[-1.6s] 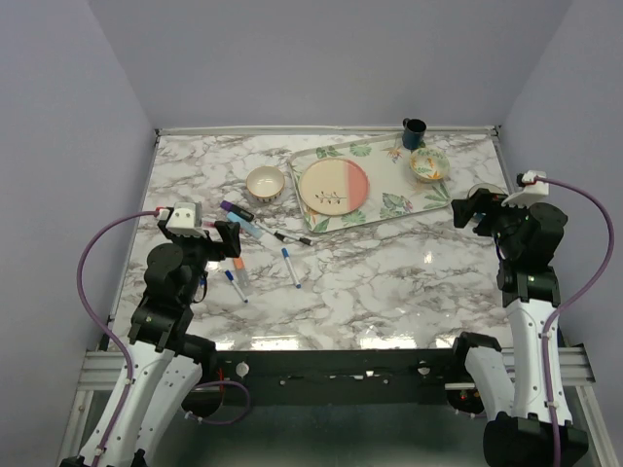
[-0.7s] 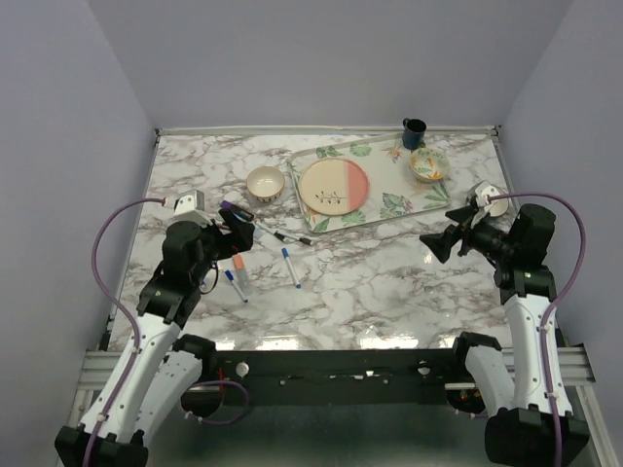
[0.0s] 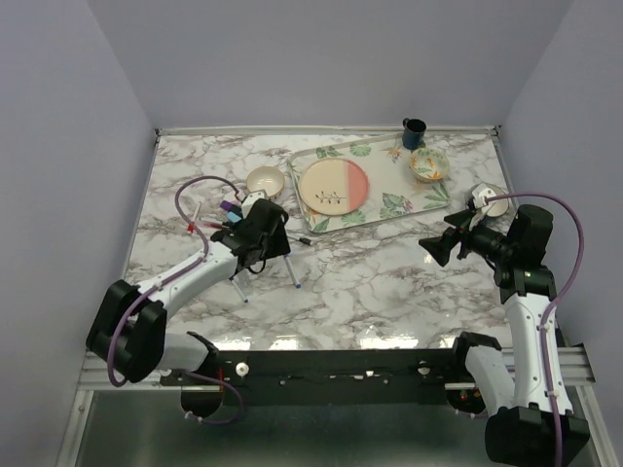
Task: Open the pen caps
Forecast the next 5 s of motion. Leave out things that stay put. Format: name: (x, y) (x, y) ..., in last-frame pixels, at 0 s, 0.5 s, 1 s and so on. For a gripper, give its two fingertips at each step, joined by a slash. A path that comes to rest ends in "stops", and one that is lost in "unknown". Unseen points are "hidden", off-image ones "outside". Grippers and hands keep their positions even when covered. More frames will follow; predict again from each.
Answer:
white marker pen body: (292, 270) (292, 270) (292, 270) (288, 272) (285, 275) (303, 268) (323, 262) (333, 256) (343, 258) (347, 261) (350, 270)
blue pen cap: (285, 253) hidden hidden hidden hidden (297, 248) (315, 241) (325, 236) (333, 237) (335, 242) (337, 253)
robot's left gripper: (263, 251)/(284, 245) (274, 246)/(288, 243) (278, 252)/(287, 250) (282, 251)/(283, 251) (278, 248)/(278, 248) (297, 239)/(297, 239) (312, 233)/(312, 233) (323, 227)/(323, 227) (332, 228)/(332, 228) (312, 249)/(329, 245) (320, 250)/(336, 250)
robot's right gripper: (421, 239)/(444, 218) (421, 239)/(444, 218) (421, 238)/(444, 217) (421, 238)/(444, 217) (419, 242)/(441, 219) (387, 263)/(395, 235) (353, 275)/(355, 253) (339, 273)/(344, 257) (338, 262)/(339, 261) (345, 268)/(345, 268) (346, 276)/(346, 276)

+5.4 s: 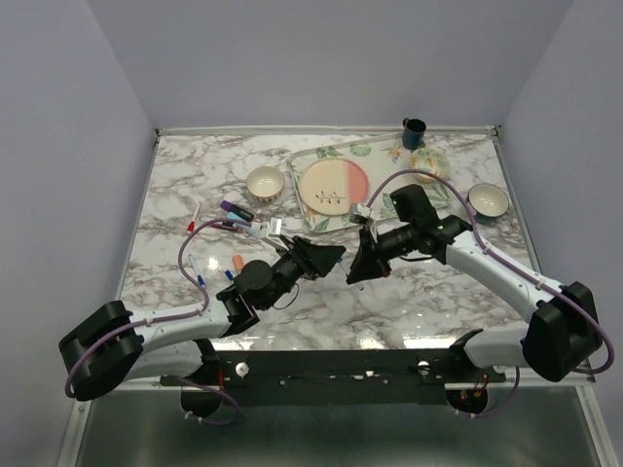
white marker pen body: (350, 273) (350, 274) (352, 276) (387, 264) (418, 254) stops
blue pen cap: (338, 257) (324, 247) (277, 212) (278, 243) (291, 275) hidden hidden hidden (302, 274) stops
robot's left gripper: (334, 247)/(344, 247) (343, 247)/(343, 247) (264, 190)/(264, 190) (281, 241)/(282, 240) (295, 275)/(296, 275) (296, 276)/(297, 276) (299, 270)/(302, 270) (290, 270)/(304, 269) (270, 262)/(297, 259) (247, 277)/(274, 268) (225, 287)/(248, 273)
robot's right gripper: (346, 279)/(346, 278) (346, 280)/(346, 279) (349, 285)/(349, 284) (391, 255)/(391, 255) (418, 254)/(418, 254) (422, 256)/(422, 256) (421, 257)/(423, 256) (418, 259)/(425, 255) (417, 252)/(429, 244) (412, 244)/(423, 232) (410, 246)/(420, 234)

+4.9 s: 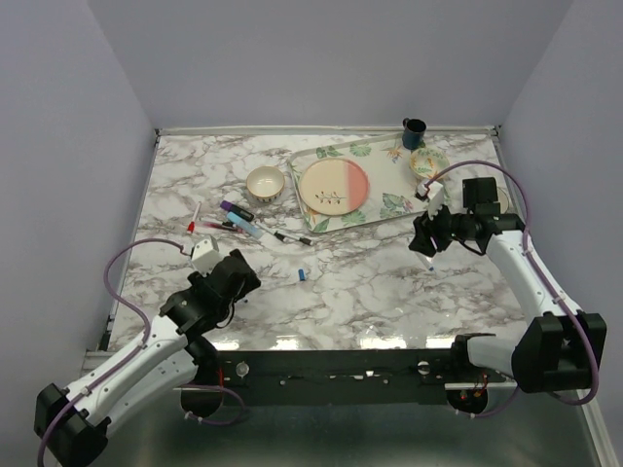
orange highlighter with grey barrel: hidden hidden hidden hidden hidden (298, 266) (327, 259) (348, 248) (369, 241) (376, 237) (376, 242)
orange highlighter cap: hidden hidden hidden hidden hidden (297, 248) (325, 239) (346, 228) (366, 222) (367, 219) (364, 225)
robot's left gripper: (227, 286)/(252, 273) (230, 278)/(241, 272) (238, 276)/(249, 272) (244, 274)/(249, 272) (259, 266)/(263, 264) (291, 263)/(294, 262) (327, 258)/(331, 257) (349, 246)/(353, 245) (369, 243)/(373, 242) (373, 235)/(378, 234) (341, 243)/(363, 238)
robot's right gripper: (410, 246)/(420, 234) (409, 248)/(419, 235) (409, 248)/(418, 236) (409, 248)/(418, 236) (406, 249)/(415, 236) (390, 261)/(393, 245) (377, 271)/(378, 254) (375, 267)/(377, 251) (369, 262)/(374, 250) (371, 251)/(372, 250) (374, 258)/(374, 256)

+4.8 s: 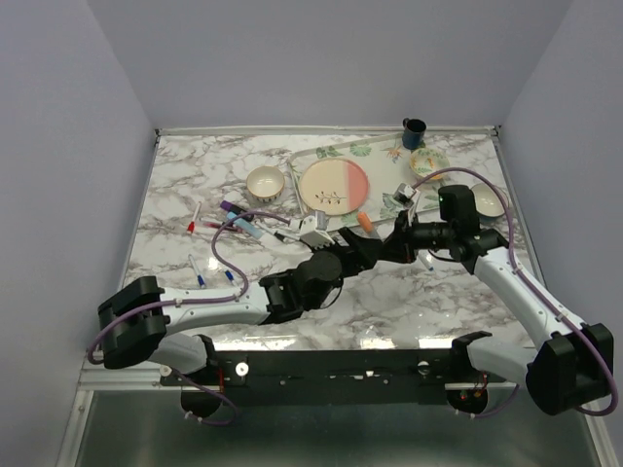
orange highlighter with grey barrel: (377, 239) (375, 246) (374, 252) (373, 254) (373, 257) (372, 259) (374, 262) (373, 264) (377, 265) (391, 248) (403, 249)
orange highlighter cap: (365, 222) (363, 230) (360, 239) (358, 241) (359, 244) (359, 247) (359, 249) hidden (286, 239) (284, 274) hidden
robot's left gripper: (358, 246)/(379, 240) (323, 247)/(345, 241) (322, 245)/(344, 238) (325, 243)/(347, 235) (347, 239)/(367, 231) (361, 236)/(365, 234) (367, 244)/(372, 242) (362, 242)/(366, 241) (288, 225)/(291, 222) (282, 267)/(286, 265) (290, 266)/(298, 262)
robot's right gripper: (373, 254)/(374, 252) (375, 265)/(375, 262) (374, 267)/(374, 265) (373, 270)/(374, 267) (373, 271)/(373, 268) (373, 271)/(373, 268) (371, 274)/(372, 263) (369, 265)/(369, 265) (372, 269)/(372, 269) (389, 249)/(389, 249) (400, 248)/(400, 248)

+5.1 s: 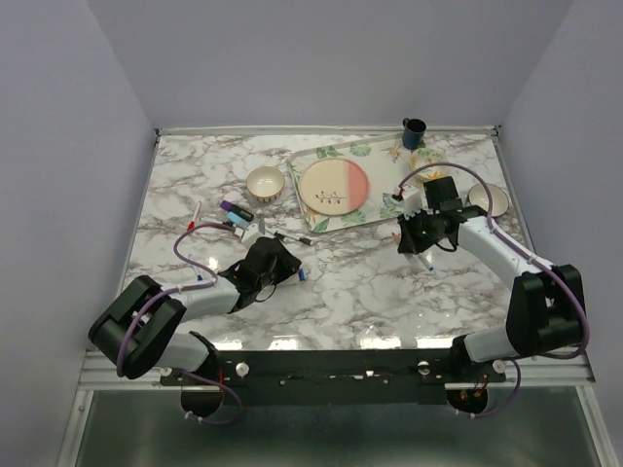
white marker pen body: hidden hidden (237, 288) (237, 288) (237, 288) (240, 287) (252, 283) (263, 278) (287, 273) (328, 267) (359, 260)
blue pen cap: hidden hidden hidden hidden hidden hidden hidden hidden (283, 256) (325, 247) (356, 239)
robot's left gripper: (289, 266)/(299, 261) (278, 268)/(296, 258) (248, 275)/(269, 262) (227, 289)/(249, 273) (222, 280)/(235, 271) (226, 276)/(235, 271) (232, 271)/(232, 271) (246, 262)/(247, 262) (286, 252)/(287, 252) (331, 246)/(332, 246) (359, 237)/(359, 237)
robot's right gripper: (403, 248)/(403, 248) (408, 256)/(410, 255) (409, 257)/(416, 254) (413, 247)/(420, 243) (410, 244)/(416, 239) (409, 243)/(415, 238) (408, 242)/(415, 236) (398, 243)/(404, 235) (383, 260)/(385, 246) (378, 271)/(379, 254) (375, 270)/(375, 255)

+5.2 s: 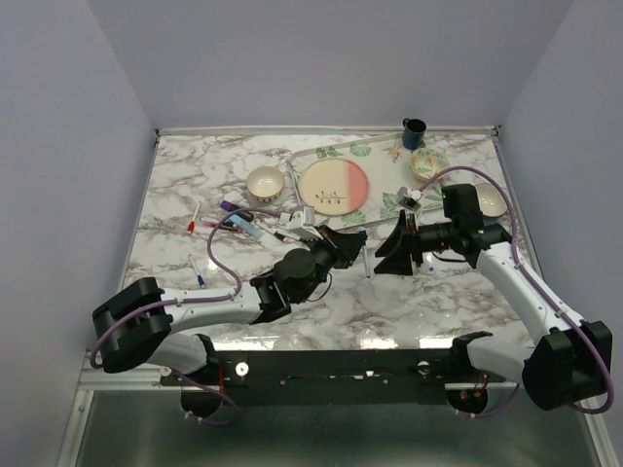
white marker pen body: (366, 257) (379, 254) (386, 252) (386, 254) (387, 255) (387, 256) (392, 256) (413, 254) (427, 253) (431, 255) (427, 258)
blue pen cap: (362, 235) (375, 235) hidden hidden hidden hidden (281, 243) (278, 273) (282, 282) (287, 286) (288, 285)
robot's left gripper: (363, 234)/(364, 234) (380, 234)/(380, 234) (372, 230)/(387, 231) (379, 234)/(390, 236) (385, 235)/(387, 235) (311, 178)/(313, 178) (277, 235)/(278, 235) (275, 269)/(277, 269) (282, 278)/(283, 277) (286, 277)/(288, 277) (286, 277)/(293, 275)
robot's right gripper: (374, 269)/(375, 254) (373, 264)/(374, 256) (375, 261)/(375, 261) (376, 265)/(376, 265) (376, 265)/(376, 265) (371, 267)/(371, 267) (383, 257)/(383, 257) (410, 252)/(410, 252) (422, 255)/(423, 255) (431, 260)/(434, 259) (429, 262)/(434, 261)

